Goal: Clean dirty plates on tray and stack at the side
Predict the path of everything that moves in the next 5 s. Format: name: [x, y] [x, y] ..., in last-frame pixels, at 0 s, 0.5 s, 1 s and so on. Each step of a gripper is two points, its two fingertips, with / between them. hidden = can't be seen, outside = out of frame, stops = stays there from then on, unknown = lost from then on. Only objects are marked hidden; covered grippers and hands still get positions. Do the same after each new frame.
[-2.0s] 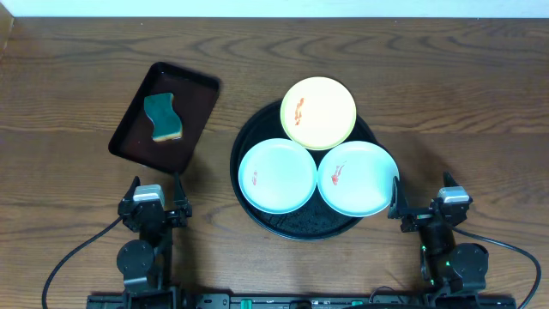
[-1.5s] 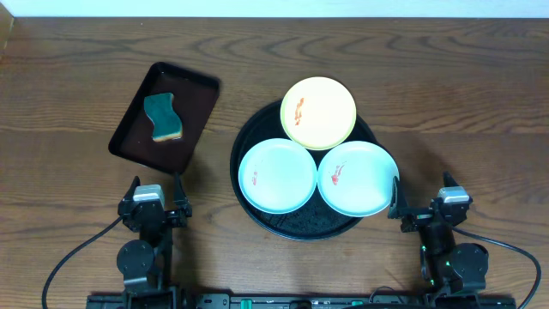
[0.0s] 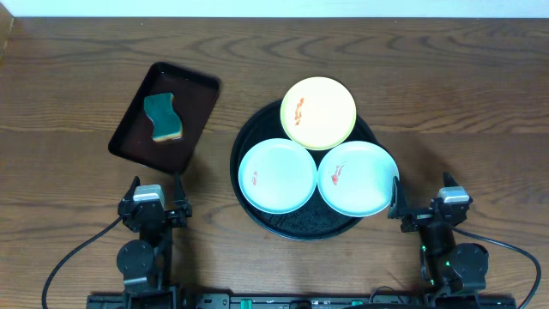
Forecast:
left gripper: [136, 177]/[178, 174] [136, 177]/[178, 174] [140, 171]/[181, 168] [148, 157]/[188, 152] [154, 128]/[188, 130] [155, 64]/[163, 100] [160, 90]/[164, 121] [173, 114]/[180, 141] [184, 136]/[191, 159] [186, 147]/[187, 168] [188, 152]/[190, 172]

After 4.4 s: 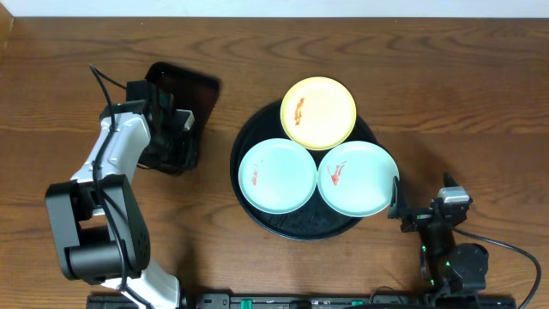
dark rectangular tray: [165, 118] [166, 119] [169, 121] [172, 124] [174, 125] [174, 125] [174, 125] [174, 126] stops
left gripper: [185, 146]/[186, 167] [187, 151]/[190, 171] [193, 154]/[195, 173] [199, 154]/[202, 174] [207, 142]/[215, 164] [191, 108]/[193, 137] [178, 86]/[174, 118] [185, 109]/[168, 133] [188, 125]/[165, 142] [187, 125]/[167, 138] [183, 117]/[167, 126]

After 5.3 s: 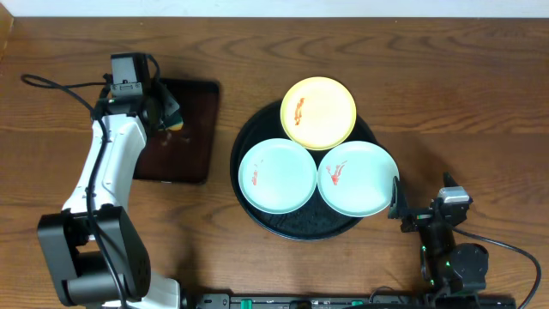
green and yellow sponge: [171, 111] [176, 118] [178, 118] [172, 107] [171, 100] [197, 120] [243, 152] [271, 170] [275, 174] stops
left gripper: [178, 106]/[163, 116] [184, 114]/[168, 124] [186, 114]/[170, 123] [180, 106]/[164, 115] [180, 101]/[164, 110] [201, 118]/[187, 129] [249, 149]/[234, 157] [280, 168]/[262, 172] [285, 172]/[267, 174] stops
right gripper: [395, 177]/[447, 173] [395, 177]/[447, 173] [395, 177]/[447, 173] [395, 177]/[447, 173] [395, 177]/[447, 173] [395, 177]/[447, 173] [395, 177]/[447, 173] [395, 177]/[447, 173] [388, 181]/[436, 168] [372, 179]/[412, 155] [347, 148]/[376, 124]

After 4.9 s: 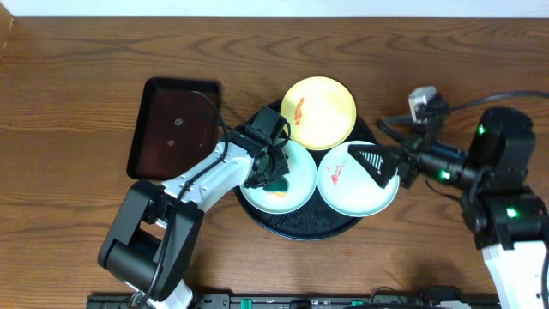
green and yellow sponge: [275, 174] [275, 174] [275, 174] [275, 174] [275, 174] [275, 175] [273, 176] [272, 178] [267, 179] [256, 175] [271, 162]
light blue plate: [358, 179] [358, 179] [358, 179] [358, 179] [358, 179] [358, 179] [358, 180] [358, 181] [357, 184] [353, 192] [353, 192]
left gripper: [285, 172]/[267, 174] [285, 172]/[267, 174] [285, 172]/[267, 174] [285, 172]/[267, 174] [285, 172]/[267, 174] [285, 172]/[266, 175] [283, 174]/[265, 176] [282, 175]/[263, 177] [277, 177]/[259, 178] [267, 174]/[249, 173] [280, 163]/[262, 163]
right gripper: [349, 149]/[378, 123] [339, 147]/[366, 129] [326, 148]/[352, 137] [310, 158]/[331, 146] [309, 158]/[328, 149] [305, 163]/[324, 154] [304, 166]/[320, 158] [304, 169]/[317, 162] [303, 171]/[313, 166] stops

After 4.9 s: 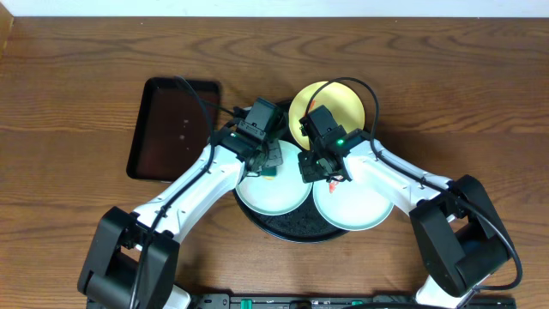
green and yellow sponge: [269, 160] [279, 173] [256, 166] hidden [219, 149] [206, 149] [203, 150] [215, 155] [244, 167] [256, 172] [261, 173]
left gripper: [279, 160]/[261, 160] [287, 171]/[269, 173] [265, 168]/[248, 166] [254, 163]/[237, 161] [230, 152]/[213, 150] [214, 149]/[197, 150] [211, 150]/[194, 153] [222, 155]/[205, 159] [252, 164]/[234, 168] [263, 169]/[246, 172] [268, 170]/[251, 173]
right gripper: [302, 173]/[311, 169] [303, 174]/[311, 170] [303, 175]/[311, 171] [303, 169]/[314, 164] [310, 160]/[324, 153] [317, 157]/[333, 149] [310, 159]/[326, 149] [294, 166]/[315, 155] [287, 167]/[311, 156] stops

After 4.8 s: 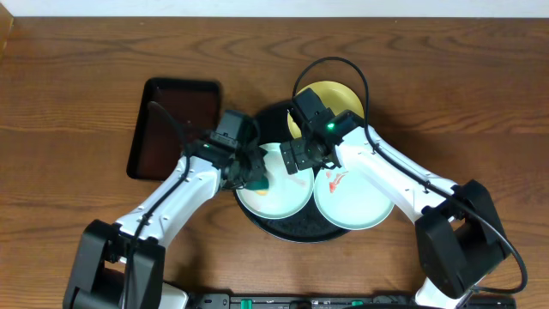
green and yellow sponge: [258, 173] [265, 174] [268, 174] [269, 174] [270, 174] [255, 168] [237, 161] [228, 161] [223, 162] stops
light blue plate: [274, 181] [274, 181] [275, 181] [275, 181] [275, 181] [278, 174] [281, 166] [283, 147] [287, 130] [288, 126] [295, 129]
left gripper: [265, 169]/[248, 173] [272, 171]/[255, 174] [276, 172]/[258, 174] [277, 172]/[259, 174] [278, 172]/[261, 174] [264, 167]/[247, 169] [246, 161]/[229, 161] [237, 160]/[220, 162] [231, 160]/[215, 163] stops
right gripper: [286, 167]/[311, 156] [292, 167]/[311, 159] [296, 173]/[309, 167] [296, 173]/[308, 168] [297, 173]/[308, 168] [297, 168]/[308, 163] [298, 161]/[309, 156] [298, 152]/[307, 147] [298, 146]/[306, 141] [298, 144]/[306, 139] [312, 135]/[321, 130]

